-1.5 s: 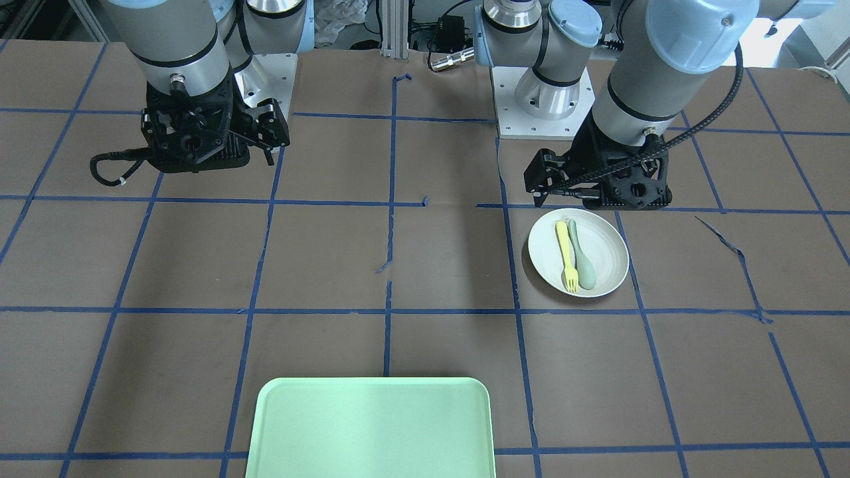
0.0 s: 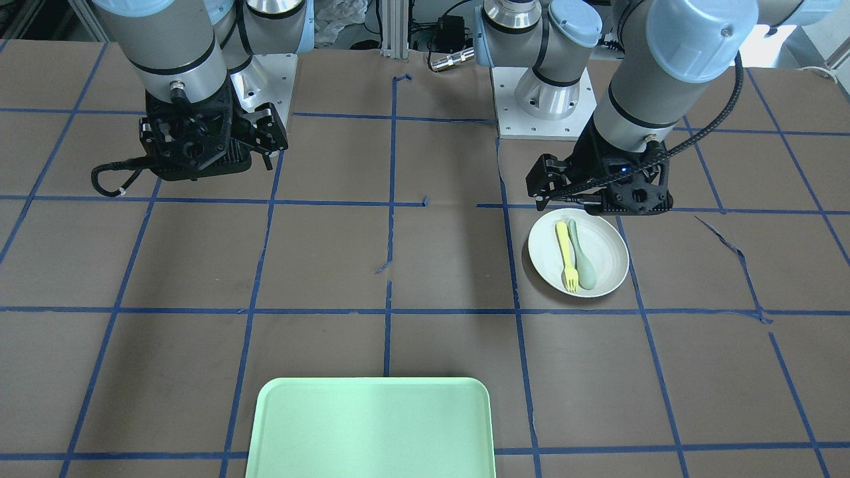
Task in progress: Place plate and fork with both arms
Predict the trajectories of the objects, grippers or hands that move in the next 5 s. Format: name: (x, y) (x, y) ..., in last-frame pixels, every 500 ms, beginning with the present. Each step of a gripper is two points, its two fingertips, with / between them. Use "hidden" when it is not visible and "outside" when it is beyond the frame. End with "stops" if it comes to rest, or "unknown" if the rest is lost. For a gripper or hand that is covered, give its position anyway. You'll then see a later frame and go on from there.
white round plate: (578, 252) (578, 252) (578, 252) (578, 252) (578, 252) (578, 252) (578, 252) (580, 255) (584, 263) (579, 279) (561, 307)
yellow plastic fork: (567, 256) (567, 256) (567, 256) (567, 256) (567, 256) (567, 256) (567, 256) (568, 259) (572, 267) (566, 283) (547, 312)
pale green spoon: (582, 255) (582, 255) (582, 255) (582, 255) (582, 255) (582, 255) (582, 255) (583, 258) (587, 265) (582, 281) (563, 306)
robot's left gripper: (599, 205)/(540, 206) (604, 205)/(544, 207) (636, 208)/(579, 214) (684, 219)/(636, 227) (663, 234)/(621, 240) (647, 234)/(612, 237) (633, 236)/(601, 239) (616, 240)/(608, 240) (623, 247)/(620, 247) (630, 257)/(628, 257) (612, 282)/(610, 282)
robot's right gripper: (268, 166)/(199, 176) (269, 166)/(201, 176) (268, 172)/(200, 182) (268, 176)/(201, 186) (269, 179)/(202, 188) (270, 181)/(203, 190) (272, 182)/(206, 191) (272, 182)/(207, 191) (271, 182)/(206, 191) (261, 182)/(195, 191) (255, 179)/(188, 187)

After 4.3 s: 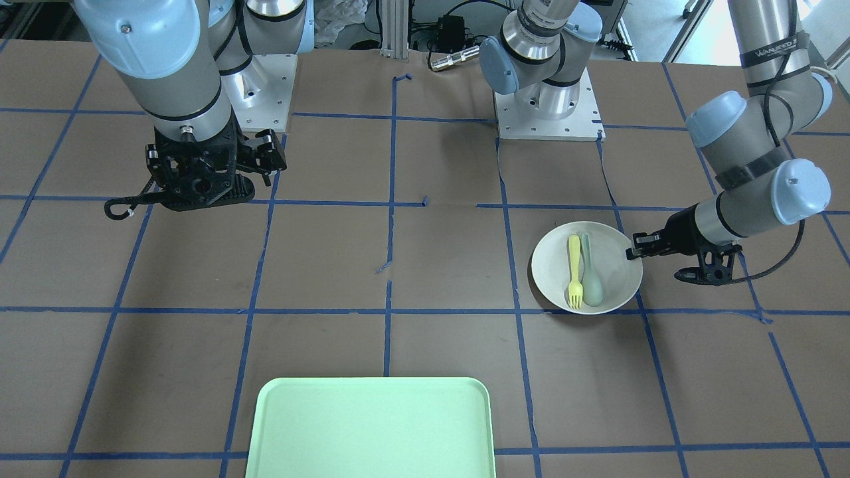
white round plate: (587, 267) (569, 295) (539, 332) (487, 388) (435, 443) (413, 450) (396, 449) (379, 448) stops
yellow plastic fork: (574, 271) (555, 300) (525, 338) (473, 394) (421, 450) (399, 456) (383, 453) (367, 451) stops
pale green spoon: (590, 270) (571, 295) (541, 331) (489, 385) (437, 440) (415, 446) (399, 445) (383, 444) stops
robot's left gripper: (629, 254)/(627, 254) (631, 264)/(629, 264) (569, 314)/(567, 314) (515, 383)/(513, 383) (466, 439)/(464, 440) (434, 443)/(432, 444) (427, 437)/(424, 438) (433, 435)/(429, 435) (460, 426)/(428, 430) (546, 366)/(491, 371) (614, 300)/(557, 303)
robot's right gripper: (267, 182)/(201, 191) (257, 181)/(190, 190) (252, 177)/(184, 184) (250, 175)/(182, 183) (254, 174)/(186, 182) (255, 175)/(188, 183) (253, 175)/(186, 184) (253, 176)/(186, 184) (258, 193)/(190, 202) (287, 265)/(223, 273) (309, 314)/(247, 322)

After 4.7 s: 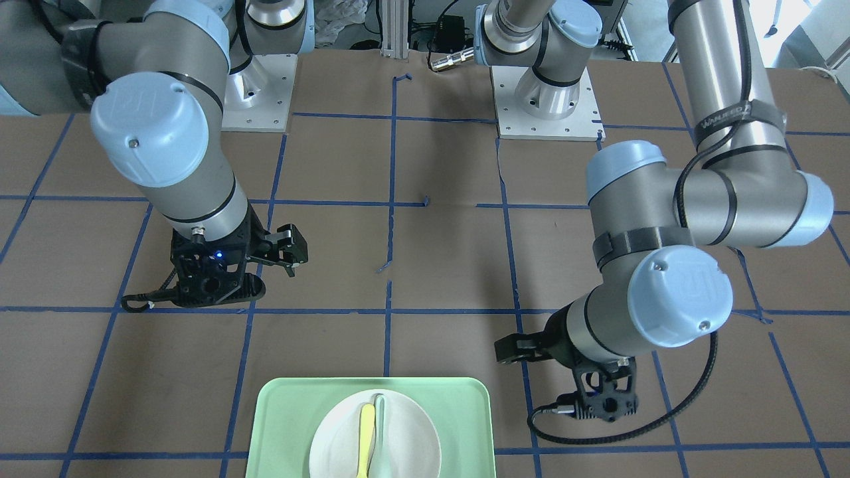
robot's left gripper: (581, 337)/(525, 341) (621, 283)/(564, 285) (621, 257)/(565, 259) (624, 251)/(569, 254) (623, 252)/(568, 255) (620, 251)/(565, 254) (617, 250)/(563, 253) (616, 250)/(562, 252) (616, 250)/(562, 253) (617, 251)/(564, 254) (623, 252)/(570, 254)
robot's right gripper: (297, 283)/(234, 291) (321, 334)/(259, 342) (359, 370)/(303, 377) (369, 406)/(322, 412) (370, 429)/(340, 430) (373, 436)/(345, 435) (373, 435)/(346, 434) stops

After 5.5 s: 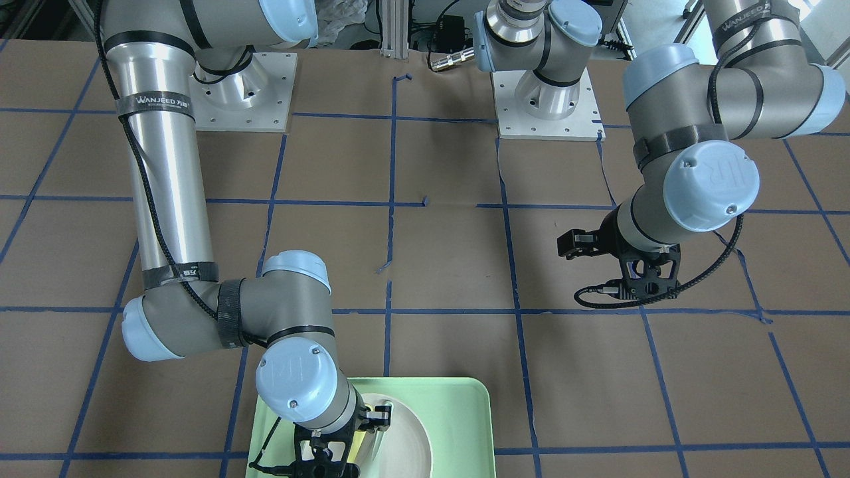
yellow plastic fork: (353, 451) (353, 451) (353, 451) hidden hidden hidden hidden (253, 445) (276, 442) (280, 439) (283, 437)
robot's left gripper: (623, 252)/(570, 254) (629, 252)/(576, 254) (637, 252)/(583, 254) (638, 251)/(585, 253) (640, 251)/(586, 253) (638, 249)/(585, 251) (634, 248)/(580, 249) (631, 249)/(578, 250) (631, 250)/(578, 251) (637, 250)/(585, 252) (650, 252)/(595, 255)
robot's right gripper: (373, 427)/(341, 426) (374, 428)/(341, 427) (367, 428)/(347, 428) (366, 423)/(360, 423) (344, 414)/(337, 414) (259, 411)/(252, 411) (247, 400)/(240, 400) (257, 413)/(250, 413) (279, 410)/(268, 411) (296, 397)/(250, 399) (296, 336)/(233, 339)

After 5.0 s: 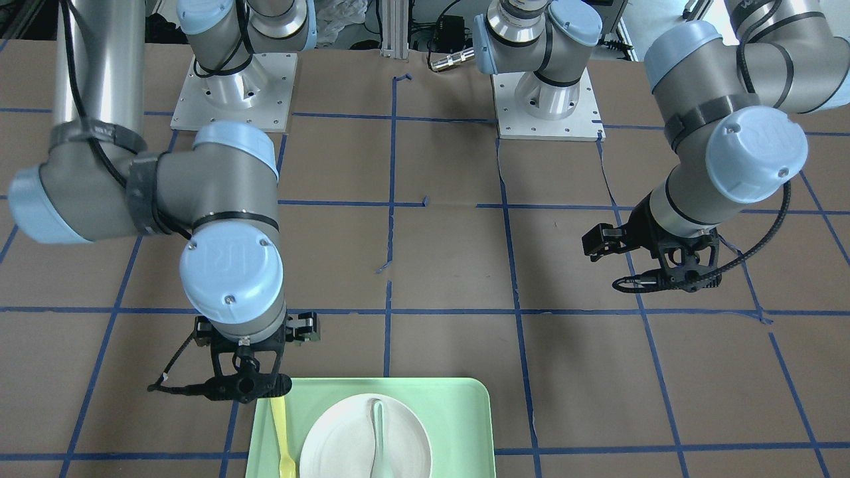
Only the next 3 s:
robot's left gripper: (649, 252)/(594, 255) (667, 242)/(608, 250) (646, 221)/(589, 228) (636, 202)/(579, 207) (612, 211)/(553, 215) (596, 211)/(536, 214) (596, 203)/(534, 200)
robot's right gripper: (297, 342)/(234, 344) (269, 235)/(198, 237) (251, 175)/(177, 177) (259, 177)/(189, 179) (260, 188)/(191, 190) (261, 186)/(192, 189) (268, 185)/(199, 189)

